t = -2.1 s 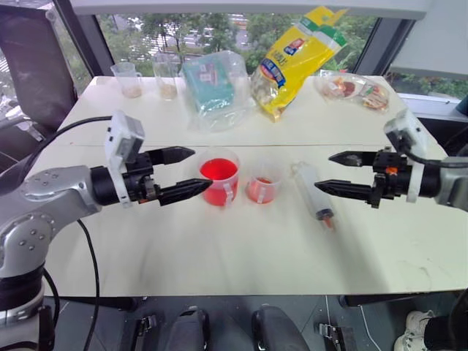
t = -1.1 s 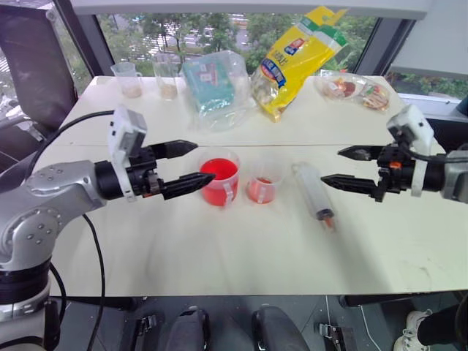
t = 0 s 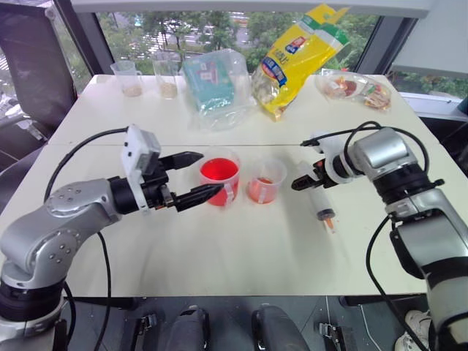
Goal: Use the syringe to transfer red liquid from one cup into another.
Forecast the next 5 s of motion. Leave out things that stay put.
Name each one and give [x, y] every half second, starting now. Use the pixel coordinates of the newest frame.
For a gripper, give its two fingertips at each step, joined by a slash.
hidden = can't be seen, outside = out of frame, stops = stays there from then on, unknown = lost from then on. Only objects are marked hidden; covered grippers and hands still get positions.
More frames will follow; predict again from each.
clear plastic syringe: [314, 194] [317, 194] [284, 109] [223, 97] [213, 143] [213, 145] [213, 146] [213, 144] [213, 143] [214, 141] [217, 136]
left gripper: [204, 156]/[224, 186] [197, 151]/[219, 181] [178, 125]/[198, 154] [172, 109]/[191, 138] [193, 109]/[208, 139] [206, 111]/[215, 127] [217, 112]/[221, 117] [218, 108]/[222, 112] [216, 105]/[221, 108] [214, 100]/[221, 107] [206, 93]/[221, 112]
right gripper: [312, 178]/[291, 187] [309, 178]/[296, 186] [285, 97]/[267, 101] [233, 82]/[207, 90] [222, 124]/[199, 135] [221, 128]/[198, 139] [221, 130]/[198, 141] [221, 128]/[198, 138] [221, 129]/[198, 139] [222, 130]/[199, 140] [223, 125]/[200, 135]

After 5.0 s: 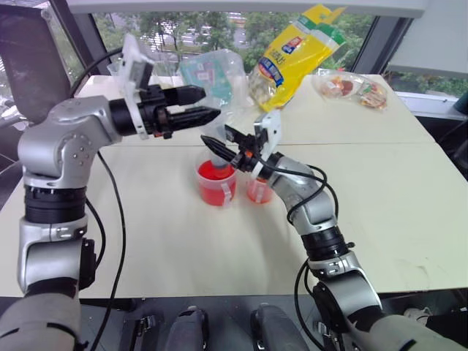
clear plastic syringe: [217, 136] [246, 125] [276, 117] [272, 126] [270, 129] [269, 131] [270, 133] [270, 133] [272, 130] [282, 121] [327, 122]
left gripper: [206, 93]/[221, 112] [203, 87]/[220, 113] [210, 78]/[227, 104] [244, 77]/[258, 98] [275, 81]/[286, 95] [282, 87]/[287, 92] [282, 93]/[286, 97] [279, 98]/[285, 105] [273, 95]/[284, 116] [222, 82]/[239, 110] [208, 118]/[225, 144]
right gripper: [223, 125]/[200, 135] [255, 114]/[231, 123] [285, 107]/[261, 114] [281, 116]/[258, 123] [279, 118]/[256, 125] [279, 119]/[255, 127] [279, 121]/[256, 130] [280, 119]/[256, 127] [282, 116]/[258, 124] [291, 108]/[267, 114] [329, 108]/[311, 112]

